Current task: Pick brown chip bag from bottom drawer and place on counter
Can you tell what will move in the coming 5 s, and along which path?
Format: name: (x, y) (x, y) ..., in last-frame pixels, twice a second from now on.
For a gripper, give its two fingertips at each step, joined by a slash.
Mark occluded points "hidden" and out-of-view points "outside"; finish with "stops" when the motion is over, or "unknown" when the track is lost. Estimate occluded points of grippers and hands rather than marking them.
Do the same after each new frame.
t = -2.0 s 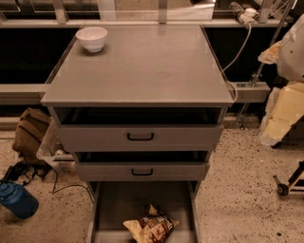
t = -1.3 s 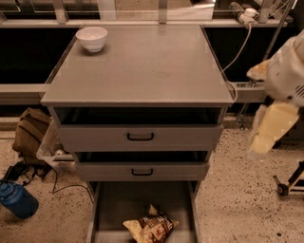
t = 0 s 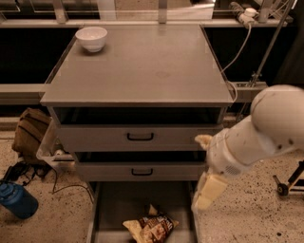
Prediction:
robot gripper: (195, 139)/(196, 210) (184, 150)/(181, 217) (185, 148)/(180, 213) (178, 160)/(171, 222) (170, 172)/(162, 231) (164, 179)/(156, 236) (163, 177)/(155, 233) (158, 176)/(148, 229) (157, 181)/(146, 232) (157, 187)/(146, 237) (156, 190)/(146, 239)

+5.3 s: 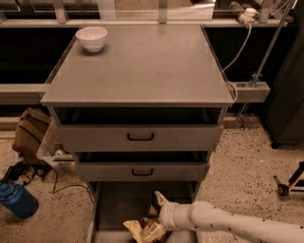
brown chip bag: (151, 228) (151, 228) (151, 228) (151, 228) (151, 228) (150, 229) (148, 230) (148, 230) (148, 229) (147, 228) (142, 227)
robot gripper: (155, 192)/(145, 240) (156, 195)/(145, 241) (154, 197)/(143, 241) (150, 199)/(140, 241) (148, 200)/(139, 241) (146, 204)/(138, 241) (142, 207)/(135, 241) (140, 212)/(135, 237) (137, 218)/(135, 231) (137, 220)/(135, 226) (139, 216)/(138, 222)

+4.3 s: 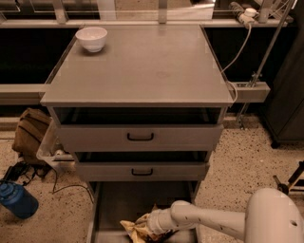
brown chip bag: (149, 229) (143, 227) (141, 223) (141, 219) (139, 211) (137, 202) (134, 192) (131, 179) (127, 153) (125, 131) (124, 117)
robot gripper: (136, 221)/(134, 227) (138, 218)/(137, 223) (140, 214)/(138, 220) (140, 209)/(139, 215) (138, 200)/(137, 207) (135, 189)/(133, 196) (132, 178)/(130, 185) (128, 163)/(127, 171) (124, 135)/(122, 144) (121, 110)/(119, 119) (120, 94)/(118, 103)

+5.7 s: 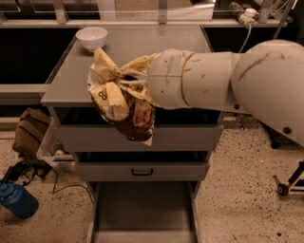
brown chip bag: (123, 99) (128, 79) (142, 50) (161, 26) (175, 21) (172, 20) (158, 31) stops
robot gripper: (119, 72)/(117, 82) (123, 47)/(122, 58) (139, 19)/(137, 26) (159, 0)/(157, 1) (174, 0)/(172, 0) (171, 0)/(169, 0) (154, 2)/(153, 10) stops

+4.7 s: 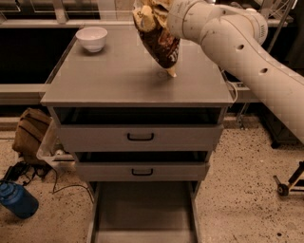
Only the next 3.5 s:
brown chip bag: (157, 31) (152, 38) (139, 58) stops
robot gripper: (153, 2)/(152, 10) (154, 1)/(152, 20) (156, 0)/(152, 45) (165, 0)/(161, 30) (174, 0)/(169, 15) outside outside outside

